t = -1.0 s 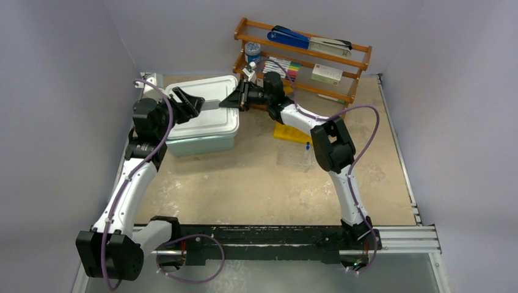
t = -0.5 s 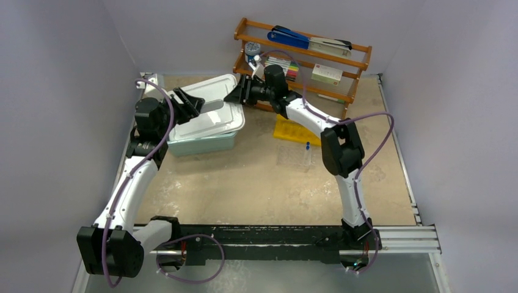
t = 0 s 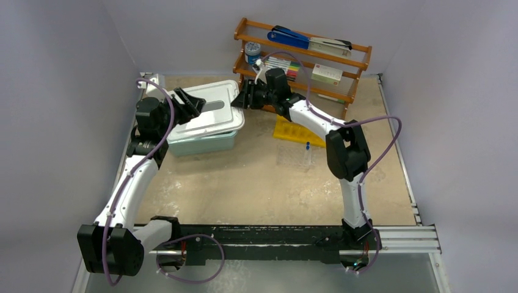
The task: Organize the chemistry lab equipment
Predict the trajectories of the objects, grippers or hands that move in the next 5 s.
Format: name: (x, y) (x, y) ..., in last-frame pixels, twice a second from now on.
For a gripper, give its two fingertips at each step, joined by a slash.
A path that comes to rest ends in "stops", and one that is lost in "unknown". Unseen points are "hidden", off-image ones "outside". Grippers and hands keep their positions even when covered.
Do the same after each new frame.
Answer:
white plastic lid: (203, 111) (204, 113) (201, 117) (197, 119) (196, 120) (194, 120) (194, 120) (194, 120) (194, 119) (196, 116) (197, 114)
robot's left gripper: (192, 105)/(204, 100) (193, 106)/(205, 101) (193, 107)/(205, 103) (192, 116)/(204, 109) (166, 110)/(173, 105) (151, 132)/(153, 129) (148, 154)/(149, 152) (154, 169)/(154, 167) (160, 159)/(160, 158) (159, 148)/(159, 146) (163, 144)/(163, 143)
robot's right gripper: (232, 104)/(240, 105) (239, 104)/(245, 103) (228, 110)/(238, 108) (229, 110)/(238, 108) (233, 97)/(244, 94) (234, 105)/(245, 102) stops

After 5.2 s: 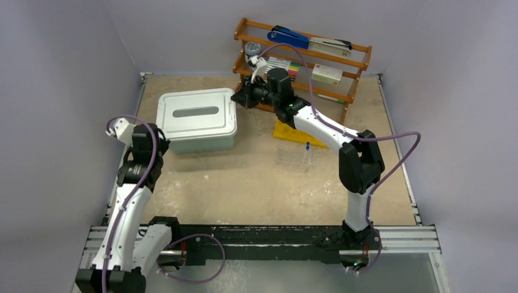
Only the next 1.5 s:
robot's left gripper: (159, 141)/(160, 139) (164, 131)/(168, 126) (164, 126)/(170, 119) (151, 115)/(165, 102)
robot's right gripper: (233, 97)/(233, 97) (230, 109)/(230, 109) (246, 93)/(247, 92) (260, 104)/(275, 100)

